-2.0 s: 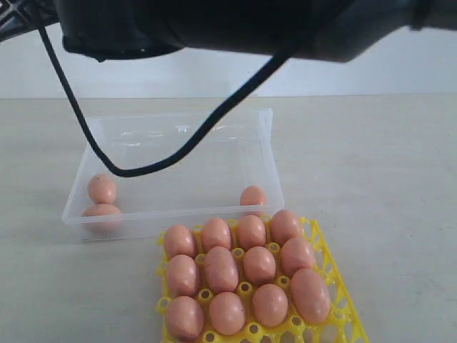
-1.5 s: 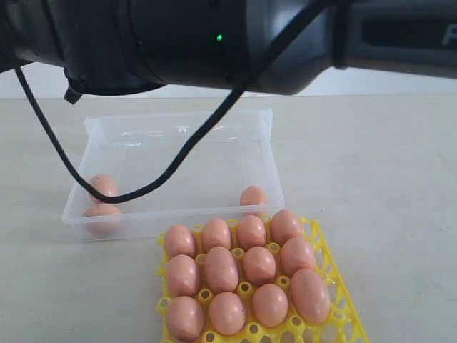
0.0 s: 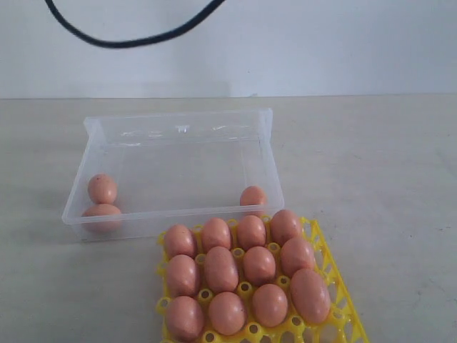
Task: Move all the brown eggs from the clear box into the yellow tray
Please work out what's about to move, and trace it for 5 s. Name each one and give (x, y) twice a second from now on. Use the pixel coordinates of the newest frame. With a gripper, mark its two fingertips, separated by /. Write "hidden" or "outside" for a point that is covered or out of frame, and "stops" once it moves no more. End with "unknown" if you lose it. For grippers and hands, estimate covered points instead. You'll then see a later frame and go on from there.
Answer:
brown egg: (102, 189) (102, 189) (102, 189) (102, 189) (102, 189) (102, 189) (114, 190) (116, 187) (119, 171) (114, 135) hidden
robot's right gripper: outside outside (183, 162)/(183, 162) (85, 148)/(103, 139) (81, 178)/(111, 163) (89, 187)/(117, 172) (93, 193)/(120, 180) (98, 186)/(124, 179) (98, 183)/(124, 176) (112, 130)/(139, 120) (79, 94)/(115, 84)

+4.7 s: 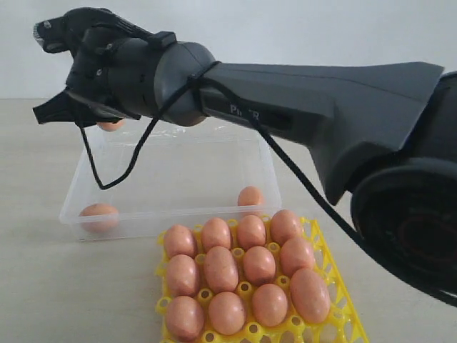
brown egg: (111, 115) hidden hidden hidden (291, 282) (271, 191) (293, 143) (347, 157) hidden hidden (245, 164)
robot's right gripper: (91, 106)/(122, 97) (127, 103)/(167, 94) (275, 161)/(301, 124) outside (306, 302)/(332, 274) (228, 88)/(261, 76) (243, 148)/(270, 124) (341, 120)/(371, 88) outside outside (223, 92)/(245, 97)

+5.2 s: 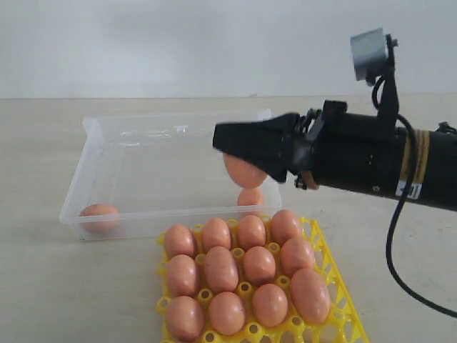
brown egg: (245, 164) (224, 266) (209, 318) (226, 257) (215, 298) (214, 337) (221, 335) (221, 335) (221, 336) (233, 342) (234, 342)
robot's right gripper: (216, 132)/(233, 133) outside/(206, 305) (182, 340)/(199, 303) (171, 200)/(197, 197) (186, 292)/(209, 275) outside/(203, 322) outside/(211, 317) outside/(211, 317) outside/(210, 317) outside/(211, 312) (159, 276)/(195, 235)

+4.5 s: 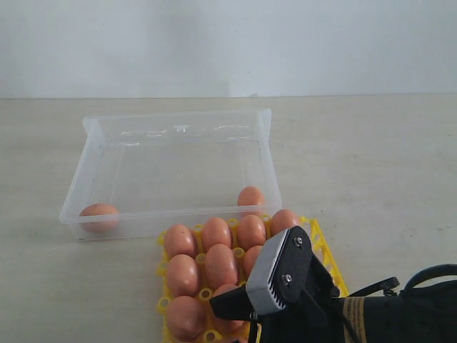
robot's right gripper: outside/(211, 312) (159, 276)/(195, 235) (194, 96)/(210, 86) (97, 192)/(114, 171) (81, 178)/(97, 144) (48, 180)/(74, 151) (120, 208)/(137, 178) (103, 205)/(121, 174) (90, 177)/(101, 158) (100, 199)/(113, 179) (43, 157)/(71, 130)

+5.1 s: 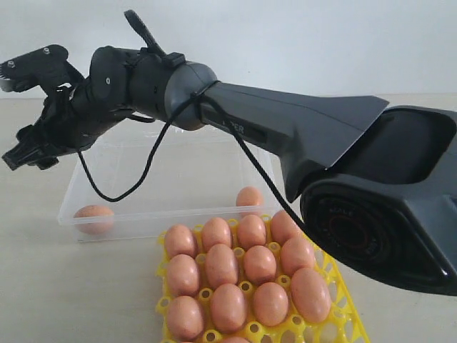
brown egg: (94, 219) (94, 219) (96, 220) (101, 219) (101, 215) (103, 213) (104, 205) (99, 169) hidden hidden hidden
robot's right gripper: (28, 157)/(62, 136) (82, 199)/(110, 173) (85, 206)/(103, 175) (86, 227)/(104, 196) (84, 226)/(101, 195) (83, 224)/(112, 204) (84, 221)/(111, 204) (86, 166)/(117, 152) (52, 117)/(84, 92) outside outside

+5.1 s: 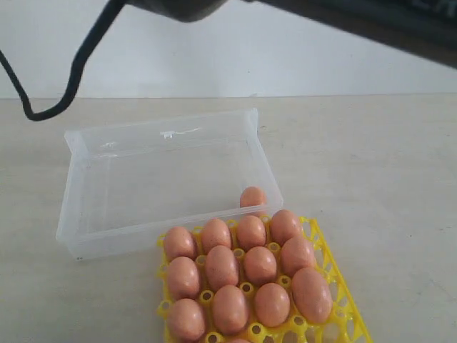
brown egg: (238, 342) (238, 342) (238, 342) (238, 342) (238, 342) (237, 342) (234, 342) (231, 342) (226, 341) (225, 340) (224, 337)
brown egg: hidden hidden hidden hidden (268, 199) (238, 285) (248, 307) (258, 329) (257, 328) (258, 327) (261, 324)
robot's right gripper: outside outside (340, 47)/(378, 29) outside (226, 219)/(232, 188) outside/(213, 298) outside/(223, 309) outside/(236, 313) outside/(241, 311) outside/(244, 309) outside/(247, 307)

